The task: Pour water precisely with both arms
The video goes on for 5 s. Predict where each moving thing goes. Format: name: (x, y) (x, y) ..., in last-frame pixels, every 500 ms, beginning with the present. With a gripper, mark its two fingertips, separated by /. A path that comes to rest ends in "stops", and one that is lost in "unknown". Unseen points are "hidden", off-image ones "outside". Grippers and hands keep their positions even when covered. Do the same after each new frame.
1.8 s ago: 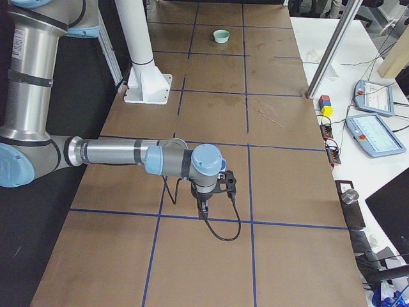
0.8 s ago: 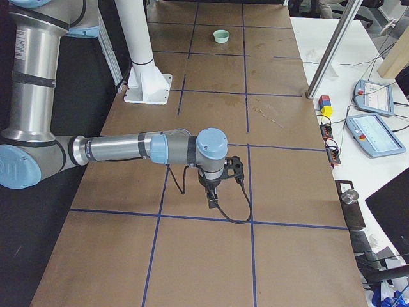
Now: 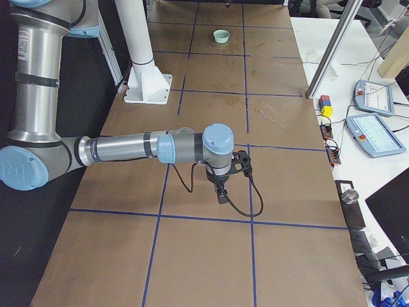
pale green bowl: (221, 36) (221, 36) (221, 36) (221, 37) (222, 37) (226, 48) (230, 58) (228, 80) (227, 83) (226, 86) (226, 88)
robot's left gripper: (230, 3)/(227, 8) (226, 19)/(225, 24) (222, 29)/(223, 34) (222, 33)/(222, 35) (222, 34)/(222, 34) (230, 36)/(230, 36) (235, 51)/(235, 51) (228, 76)/(228, 76) (227, 85)/(227, 85) (226, 84)/(226, 85) (228, 77)/(228, 81)

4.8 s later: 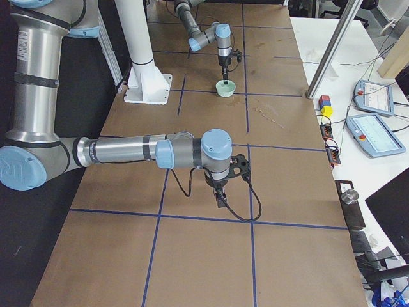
robot's left gripper: (227, 82)/(227, 84) (230, 59)/(229, 66) (230, 36)/(228, 43) (227, 35)/(226, 42) (224, 38)/(224, 45) (223, 42)/(222, 48) stops
robot's right gripper: (214, 182)/(220, 203) (215, 180)/(222, 201) (218, 173)/(224, 194) (214, 157)/(217, 177) (214, 145)/(216, 163) (208, 148)/(210, 165) (205, 155)/(207, 171) (206, 159)/(207, 175) (209, 166)/(210, 182) (213, 166)/(213, 182) (215, 164)/(215, 180)

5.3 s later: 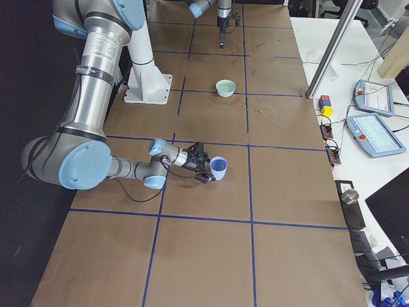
blue cup: (218, 168) (218, 168) (218, 168) (218, 168) (219, 168) (221, 164) (224, 156) (228, 142) (233, 123) (234, 109) (233, 97)
robot's right gripper: (215, 164)/(216, 180) (216, 164)/(217, 179) (217, 165)/(217, 181) (220, 163)/(221, 179) (222, 163)/(222, 178) (224, 164)/(224, 177) (227, 156)/(228, 168) (230, 138)/(234, 148) (234, 122)/(239, 130) (239, 107)/(243, 113) (236, 94)/(240, 97)

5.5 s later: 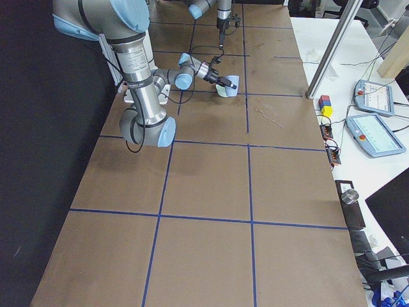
blue cup: (231, 86) (231, 85) (230, 84) (230, 84) (230, 84) (231, 82) (231, 80) (232, 78) (233, 80) (233, 87) (233, 110)
robot's right gripper: (233, 89)/(237, 89) (232, 90)/(237, 85) (232, 91)/(237, 85) (232, 90)/(237, 85) (232, 90)/(237, 85) (232, 89)/(237, 84) (232, 86)/(237, 83) (233, 81)/(237, 82) (234, 79)/(238, 84) (234, 86)/(235, 96) (236, 111)/(237, 121)

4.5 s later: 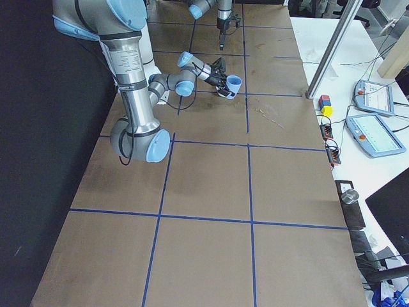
blue cup: (233, 87) (233, 110) (233, 134) (231, 157) (230, 163) (229, 167) (228, 168) stops
robot's right gripper: (234, 86)/(235, 96) (236, 111)/(237, 121) (235, 132)/(237, 144) (234, 154)/(234, 166) (234, 163)/(233, 176) (231, 165)/(231, 178) (230, 166)/(229, 179) (229, 166)/(229, 180) (229, 164)/(228, 180) (222, 164)/(222, 181) (213, 167)/(214, 184)

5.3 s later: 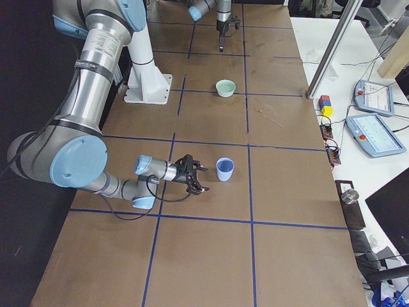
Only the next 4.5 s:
robot's left gripper: (222, 46)/(221, 52) (222, 46)/(221, 52) (222, 46)/(221, 52) (222, 46)/(221, 53) (222, 46)/(221, 53) (222, 47)/(222, 54) (222, 55)/(222, 61) (224, 69)/(226, 75) (223, 76)/(226, 83) (222, 81)/(224, 85)
robot's right gripper: (208, 172)/(209, 189) (196, 188)/(199, 207) (190, 199)/(193, 219) (204, 204)/(209, 225) (220, 206)/(224, 229) (223, 207)/(228, 230) (216, 195)/(219, 219) (214, 195)/(216, 219) stops

